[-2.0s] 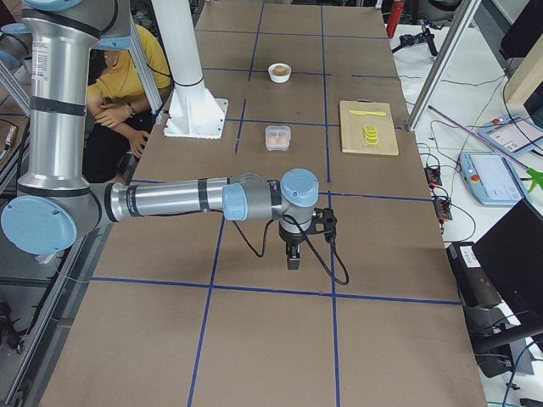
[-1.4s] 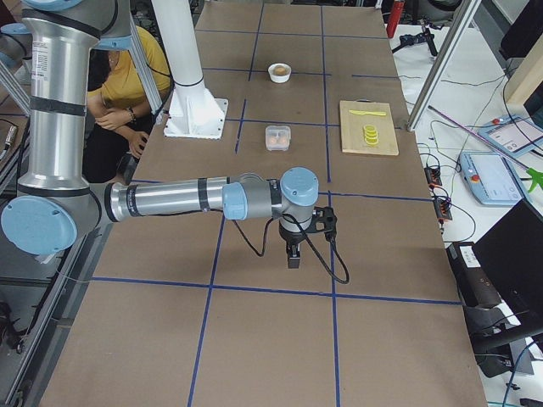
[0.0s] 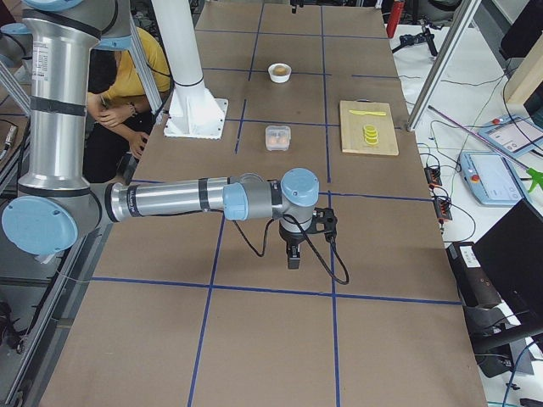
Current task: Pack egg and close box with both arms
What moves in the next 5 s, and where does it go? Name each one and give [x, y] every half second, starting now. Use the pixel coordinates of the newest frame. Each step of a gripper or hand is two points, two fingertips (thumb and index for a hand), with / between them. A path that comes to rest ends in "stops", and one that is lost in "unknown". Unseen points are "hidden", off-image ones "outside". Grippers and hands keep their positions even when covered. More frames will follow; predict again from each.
human hand on the left: [148, 137]/[145, 147] [148, 137]/[144, 147] [148, 137]/[144, 146] [148, 137]/[145, 146] [148, 137]/[147, 146] [148, 137]/[147, 146] [148, 138]/[145, 148] [147, 140]/[143, 151] [146, 142]/[141, 153] [103, 164]/[99, 171] [91, 164]/[87, 171]
human hand on the right: [103, 108]/[97, 116] [114, 105]/[109, 112] [116, 104]/[111, 111] [113, 106]/[109, 112] [110, 108]/[106, 112] [110, 107]/[105, 111] [108, 103]/[102, 108] [105, 97]/[98, 104] [102, 92]/[94, 101] [94, 92]/[87, 100] [94, 95]/[87, 102]
robot's left gripper: [298, 12]/[291, 17] [297, 31]/[289, 36] [292, 49]/[285, 55] [286, 54]/[281, 61] [283, 57]/[277, 66] [285, 59]/[279, 69] [281, 63]/[275, 73] [280, 66]/[275, 75] stops

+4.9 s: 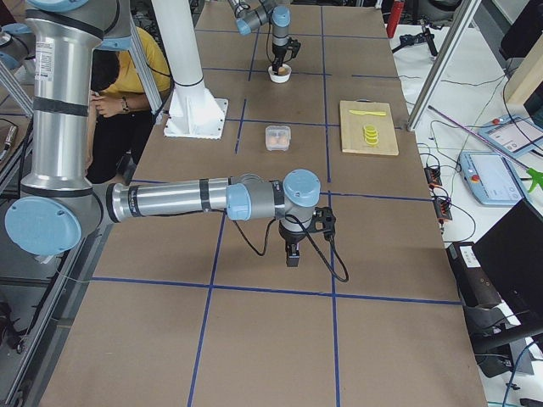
brown egg: [280, 70] [279, 70] [279, 70] [278, 70] [278, 70] [278, 82] [278, 96] [277, 109] [276, 116] [275, 122] [275, 127]
robot's left gripper: [278, 68]/[274, 76] [279, 70]/[275, 78] [279, 71]/[276, 77] [279, 69]/[276, 74] [279, 69]/[276, 74] [279, 77]/[276, 82] [281, 93]/[278, 97] [279, 108]/[276, 112] [278, 119]/[275, 122] [276, 123]/[273, 127] [275, 125]/[272, 129]

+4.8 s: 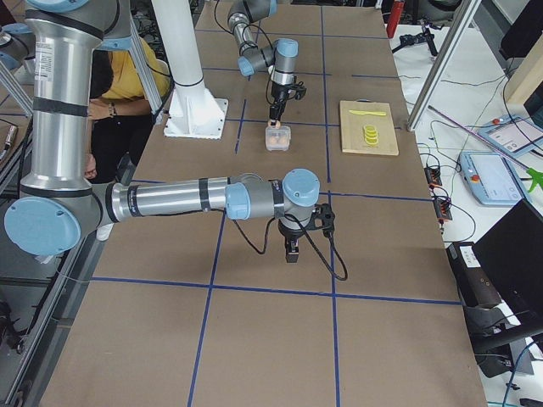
robot's left gripper: [276, 125]/[272, 128] [277, 122]/[270, 128] [278, 121]/[272, 127] [286, 103]/[280, 108] [304, 78]/[297, 83] [311, 59]/[304, 64] [310, 56]/[303, 61] [312, 39]/[304, 46] [310, 19]/[302, 27] outside/[304, 8] outside/[307, 0]
robot's right gripper: [287, 230]/[289, 257] [287, 229]/[289, 257] [287, 226]/[290, 253] [288, 213]/[290, 238] [290, 182]/[290, 204] [281, 148]/[278, 167] [269, 116]/[266, 133] [272, 110]/[269, 126] [281, 126]/[278, 142] [292, 149]/[291, 167] [295, 188]/[297, 211]

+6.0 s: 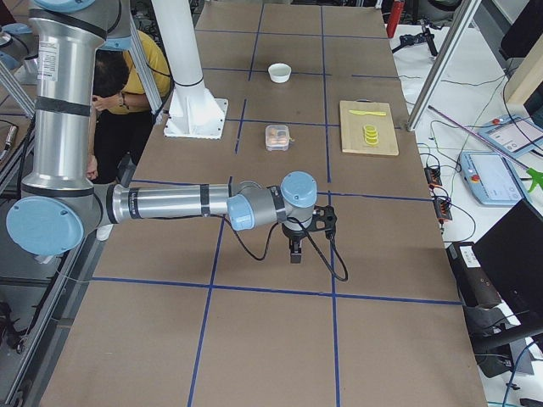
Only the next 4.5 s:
human hand on the right: [93, 97]/[86, 103] [93, 96]/[86, 103] [94, 98]/[88, 107] [114, 131]/[111, 139] [114, 131]/[106, 138] [110, 131]/[109, 138] [105, 130]/[113, 138] [108, 131]/[110, 139] [110, 132]/[107, 141] [112, 133]/[105, 142]
robot's right gripper: [293, 232]/[294, 258] [301, 232]/[301, 259] [301, 232]/[302, 259] [300, 232]/[301, 259] [301, 227]/[302, 254] [302, 225]/[302, 252] [302, 223]/[303, 250] [302, 222]/[303, 249] stops

